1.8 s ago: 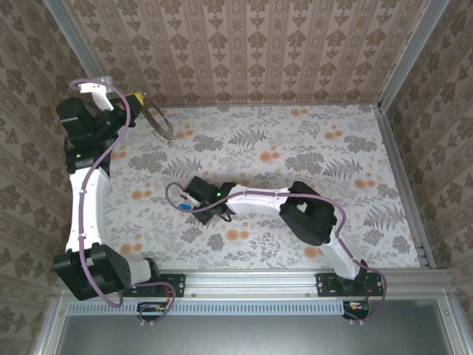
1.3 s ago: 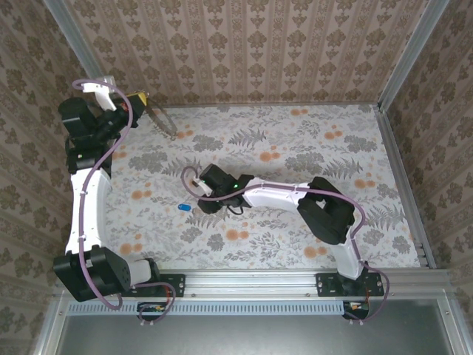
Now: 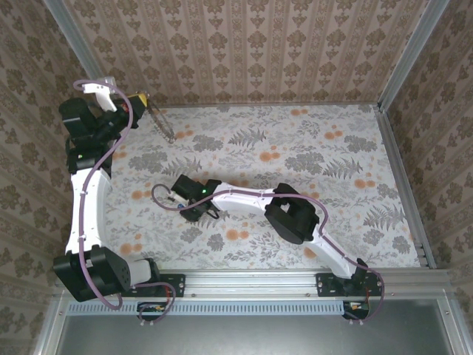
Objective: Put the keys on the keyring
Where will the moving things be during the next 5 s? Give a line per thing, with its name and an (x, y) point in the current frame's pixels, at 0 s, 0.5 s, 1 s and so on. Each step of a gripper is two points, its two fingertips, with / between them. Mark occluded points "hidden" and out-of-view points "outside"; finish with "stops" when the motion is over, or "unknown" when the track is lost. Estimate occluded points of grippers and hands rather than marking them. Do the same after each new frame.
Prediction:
large metal keyring holder: (160, 121) (160, 122) (165, 122) (177, 123) (212, 139) (221, 148) (220, 149) (219, 148) (208, 145) (197, 143) (193, 142)
key with blue tag: (186, 208) hidden hidden (245, 196) hidden (262, 200) (262, 200) (262, 200) (260, 200) hidden hidden
robot's left gripper: (144, 96)/(144, 96) (144, 97)/(144, 97) (144, 97)/(144, 97) (164, 100)/(164, 100) (204, 120)/(204, 120) (213, 127)/(213, 127) (215, 128)/(215, 128) (208, 127)/(208, 127) (188, 123)/(188, 123) stops
robot's right gripper: (188, 213)/(192, 208) (190, 210)/(190, 209) (204, 202)/(205, 201) (240, 188)/(240, 188) (256, 183)/(256, 183) (262, 198)/(262, 198) (264, 199)/(268, 199) (266, 203)/(275, 202) (259, 206)/(268, 202) stops

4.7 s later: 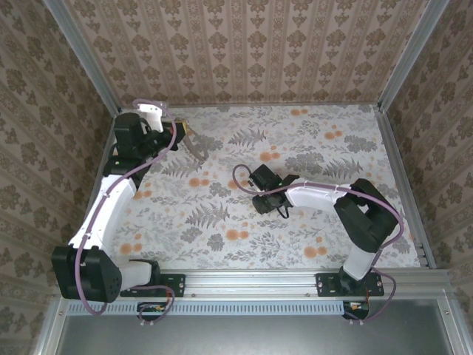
large metal keyring holder: (194, 142) (193, 143) (197, 143) (201, 144) (199, 144) (215, 150) (230, 152) (240, 155) (239, 157) (238, 160) (237, 162)
key with blue tag: hidden hidden (257, 197) hidden hidden (268, 180) (273, 167) (278, 169) (279, 185) (278, 204) (278, 209)
robot's left gripper: (185, 124)/(185, 124) (184, 124)/(184, 124) (185, 123)/(185, 123) (187, 124)/(187, 124) (189, 124)/(189, 124) (202, 129)/(202, 129) (224, 131)/(224, 131) (235, 135)/(235, 135) (236, 137)/(236, 137) (233, 140)/(233, 140) (231, 141)/(231, 141)
robot's right gripper: (260, 205)/(267, 200) (262, 204)/(267, 200) (265, 202)/(265, 201) (267, 185)/(268, 185) (270, 206)/(271, 206) (268, 186)/(269, 186) (276, 161)/(276, 160) (280, 162)/(280, 162) (281, 183)/(281, 183) (277, 207)/(277, 207) (271, 214)/(271, 214)

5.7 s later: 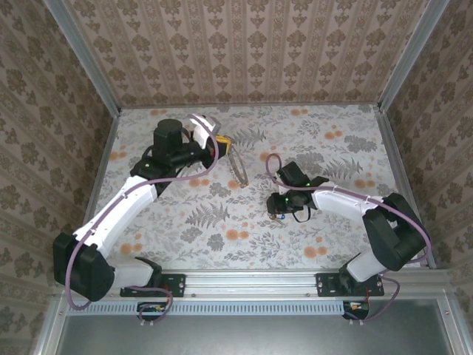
large metal keyring holder: (236, 164) (225, 158) (215, 153) (215, 151) (215, 151) (213, 153) (211, 151) (213, 150) (215, 151) (219, 154) (221, 154)
key with blue tag: (277, 217) (278, 217) (279, 217) (279, 217) (279, 217) (279, 217) hidden hidden (268, 186) (269, 183) (270, 200)
robot's left gripper: (230, 142)/(230, 142) (210, 135)/(210, 135) (205, 131)/(205, 131) (203, 131)/(203, 131) (204, 131)/(204, 131) (203, 130)/(203, 130) (204, 130)/(204, 130) (204, 130)/(204, 130) (204, 130)/(204, 130) (209, 132)/(209, 132) (215, 135)/(215, 135)
robot's right gripper: (270, 208)/(277, 208) (266, 212)/(273, 209) (266, 215)/(273, 211) (267, 214)/(273, 210) (265, 215)/(272, 211) (266, 215)/(271, 211) (268, 213)/(269, 212) (268, 207)/(268, 206) (269, 184)/(270, 183) (272, 176)/(272, 176) (272, 195)/(272, 195)

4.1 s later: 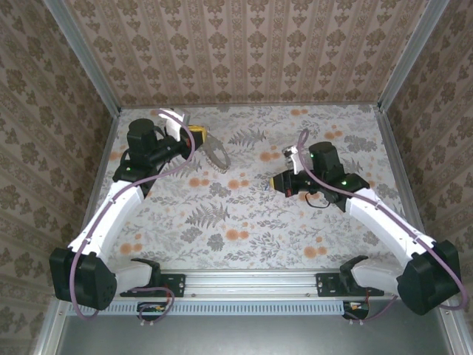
large metal keyring holder: (216, 151) (220, 155) (222, 154) (223, 154) (224, 154) (225, 154) (223, 154) (222, 153) (221, 153) (225, 155) (242, 162)
key with blue tag: (268, 186) (269, 183) (270, 205) (270, 209) (271, 213) (272, 217) (272, 217) (272, 217) (272, 217) (273, 208) (278, 178)
robot's left gripper: (205, 130)/(205, 130) (210, 132)/(210, 132) (215, 134)/(215, 134) (216, 133)/(216, 133) (216, 133)/(216, 133) (216, 132)/(216, 132) (216, 132)/(216, 132) (216, 132)/(216, 132) (215, 132)/(215, 132) (216, 133)/(216, 133) (235, 141)/(235, 141)
robot's right gripper: (270, 181)/(270, 181) (272, 177)/(272, 177) (271, 201)/(271, 201) (275, 211)/(276, 211) (274, 209)/(278, 209) (275, 207)/(281, 208) (274, 209)/(280, 210) (274, 209)/(276, 209) (274, 209)/(276, 209) (274, 202)/(275, 202) (278, 172)/(279, 172)

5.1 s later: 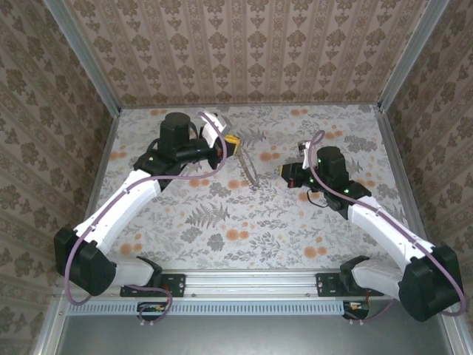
large metal keyring holder: (247, 163) (259, 167) (260, 163) (263, 165) (265, 168) (265, 166) (263, 169) (270, 167) (267, 165) (266, 162) (274, 160)
key with blue tag: (279, 173) (287, 163) (282, 156) (277, 153) (272, 152) (270, 152) (270, 152) (271, 155) (271, 155) (272, 154) (277, 148)
robot's left gripper: (239, 143)/(239, 143) (256, 148)/(256, 148) (261, 144)/(261, 144) (265, 145)/(265, 145) (266, 146)/(266, 146) (267, 146)/(267, 146) (267, 146)/(267, 146) (267, 146)/(267, 146) (268, 144)/(268, 144) (269, 139)/(269, 139) (269, 139)/(269, 139)
robot's right gripper: (280, 168)/(281, 168) (293, 156)/(294, 156) (287, 149)/(288, 148) (284, 143)/(284, 143) (275, 144)/(275, 144) (272, 143)/(272, 143) (274, 144)/(274, 144) (277, 147)/(277, 147) (273, 150)/(273, 149) (273, 148)/(275, 147) (282, 144)/(287, 140)

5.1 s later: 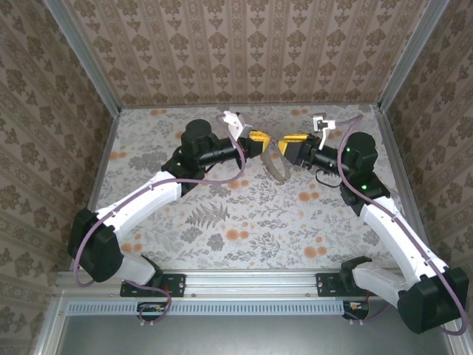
large metal keyring holder: (276, 160) (268, 159) (264, 152) (265, 149) (267, 146) (265, 146) (263, 146) (262, 145) (260, 145) (257, 145) (255, 147)
key with blue tag: (278, 146) (275, 138) (269, 132) (269, 132) (269, 132) (267, 132) (266, 132) (266, 133) (264, 134) (259, 133) (259, 134)
robot's left gripper: (269, 139)/(269, 139) (268, 135)/(268, 135) (263, 125)/(263, 125) (262, 121)/(262, 121) (263, 121)/(263, 121) (263, 121)/(263, 121) (262, 120)/(262, 120) (261, 120)/(261, 120) (260, 120)/(260, 120) stops
robot's right gripper: (280, 142)/(285, 138) (280, 129)/(284, 126) (283, 128)/(287, 127) (283, 125)/(285, 126) (276, 122)/(278, 124) (271, 123)/(272, 124) (271, 124)/(271, 124) (270, 125)/(271, 125) (270, 128)/(270, 128) (264, 133)/(264, 133) (271, 132)/(273, 132)

